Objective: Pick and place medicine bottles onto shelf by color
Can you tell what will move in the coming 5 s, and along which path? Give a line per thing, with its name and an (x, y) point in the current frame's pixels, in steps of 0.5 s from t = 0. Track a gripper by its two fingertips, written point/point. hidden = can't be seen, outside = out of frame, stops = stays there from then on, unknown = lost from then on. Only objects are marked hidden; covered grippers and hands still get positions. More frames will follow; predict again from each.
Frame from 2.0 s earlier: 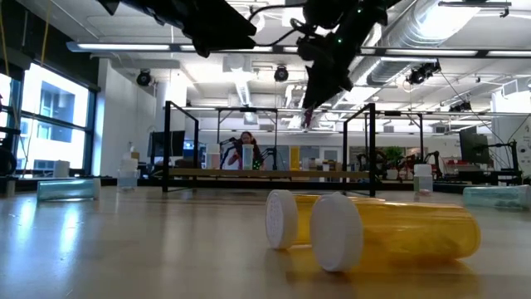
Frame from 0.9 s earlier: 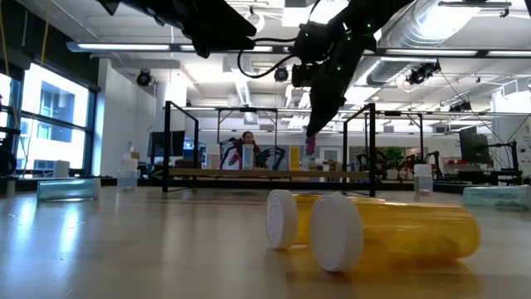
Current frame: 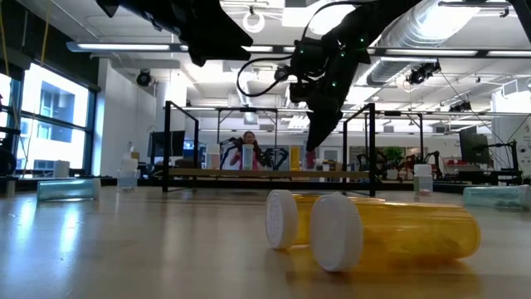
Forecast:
robot's left gripper: (250, 57)/(252, 45) (250, 57)/(252, 45) (250, 58)/(251, 46) (250, 58)/(251, 46) (248, 61)/(250, 50) (246, 64)/(247, 54) (246, 64)/(247, 53) (265, 73)/(266, 68) (295, 105)/(300, 104) (306, 105)/(311, 104) (314, 134)/(320, 136)
robot's right gripper: (310, 153)/(311, 153) (312, 155)/(314, 155) (310, 154)/(312, 154) (308, 153)/(308, 153) (295, 129)/(296, 130) (302, 80)/(301, 88) (338, 76)/(337, 86) (327, 47)/(332, 53) (345, 43)/(354, 45) (359, 47)/(369, 47) (362, 50)/(371, 50)

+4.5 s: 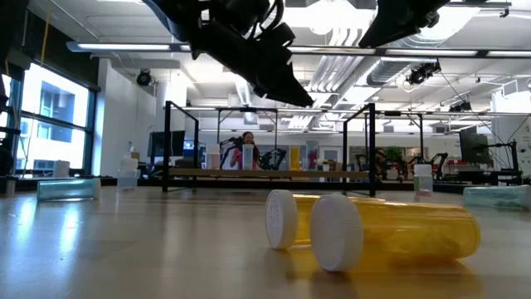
robot's left gripper: (306, 105)/(311, 104) (314, 134)/(320, 136) (310, 145)/(317, 147) (307, 145)/(313, 147) (289, 105)/(294, 104) (248, 28)/(248, 16) (217, 42)/(213, 27) (203, 17)/outside stops
robot's right gripper: (359, 47)/(369, 47) (362, 50)/(371, 50) (362, 50)/(371, 50) (362, 50)/(371, 50) (353, 44)/(363, 45) (323, 25)/(332, 31) (310, 49)/(319, 52) (302, 89)/(305, 92) (312, 106)/(312, 107) (307, 136)/(307, 136) (303, 147)/(303, 147)

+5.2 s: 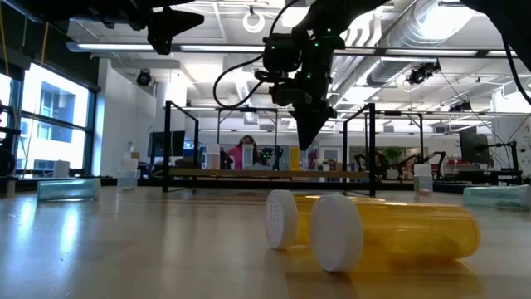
clear bottle with pink contents: (312, 156) (314, 157) (316, 157) (318, 158) (318, 158) (320, 158) (322, 159) (324, 159) stops
robot's right gripper: (303, 151)/(303, 151) (306, 155)/(306, 155) (310, 156)/(310, 156) (314, 156)/(314, 156) (311, 156)/(311, 156) (314, 165)/(314, 165) (316, 166)/(316, 166) (320, 166)/(320, 166) (323, 166)/(323, 166) stops

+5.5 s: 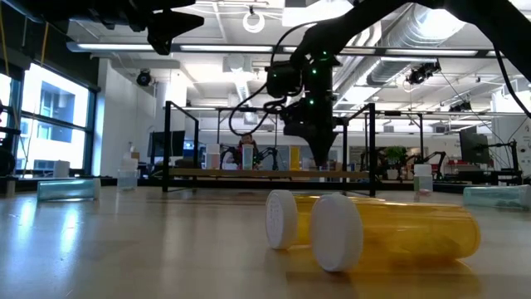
robot's left gripper: (204, 20)/(196, 2) (204, 20)/(196, 1) (204, 21)/(196, 3) (204, 21)/(196, 3) (204, 21)/(196, 3) (204, 21)/(196, 3) (204, 23)/(196, 4) (203, 26)/(195, 8) (203, 27)/(196, 9) (197, 50)/(191, 32) (165, 67)/(168, 57)
robot's right gripper: (319, 166)/(319, 166) (320, 166)/(320, 166) (322, 166)/(322, 166) (322, 166)/(322, 166) (326, 165)/(326, 165) (325, 163)/(325, 163) (323, 122)/(323, 122) (347, 97)/(347, 97) (366, 87)/(366, 87) (335, 60)/(335, 60) (337, 64)/(337, 64)

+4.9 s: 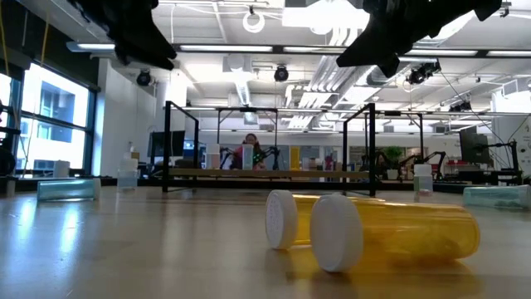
clear bottle with white cap: (127, 174) (127, 174) (127, 174) (127, 174) (127, 174) (127, 174) (126, 174) (137, 145) (151, 109) (171, 99) (194, 94)
robot's left gripper: (173, 68)/(175, 58) (115, 104)/(126, 101) (113, 130)/(127, 128) (119, 146)/(134, 146) (121, 155)/(136, 156) (123, 163)/(139, 166) (125, 164)/(134, 166) (128, 150)/(137, 151) (145, 105)/(154, 105) (163, 63)/(171, 61) (190, 57)/(199, 54)
robot's right gripper: (337, 64)/(337, 64) (337, 64)/(337, 64) (339, 66)/(339, 66) (339, 68)/(339, 68) (339, 68)/(339, 68) (340, 68)/(340, 68) (340, 69)/(340, 69) (341, 70)/(341, 70) (344, 75)/(344, 75) stops

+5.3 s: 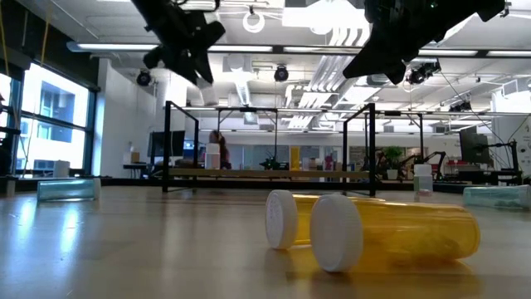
clear bottle with white cap: (207, 91) (226, 109) (233, 127) (232, 139) (233, 145) (233, 150) (233, 154) stops
robot's left gripper: (202, 85)/(211, 83) (221, 103)/(230, 101) (227, 122)/(237, 122) (229, 130)/(239, 130) (229, 142)/(238, 143) (227, 146)/(240, 145) (233, 139)/(249, 136) (244, 98)/(256, 94) (223, 82)/(233, 76) (191, 101)/(199, 93) (182, 105)/(189, 99)
robot's right gripper: (344, 75)/(344, 75) (344, 75)/(344, 76) (344, 76)/(344, 76) (344, 76)/(344, 76) (345, 76)/(345, 77) (345, 76)/(345, 77) (345, 76)/(345, 77) (345, 76)/(345, 77) (340, 69)/(340, 69) (306, 63)/(306, 64) (267, 76)/(267, 76)

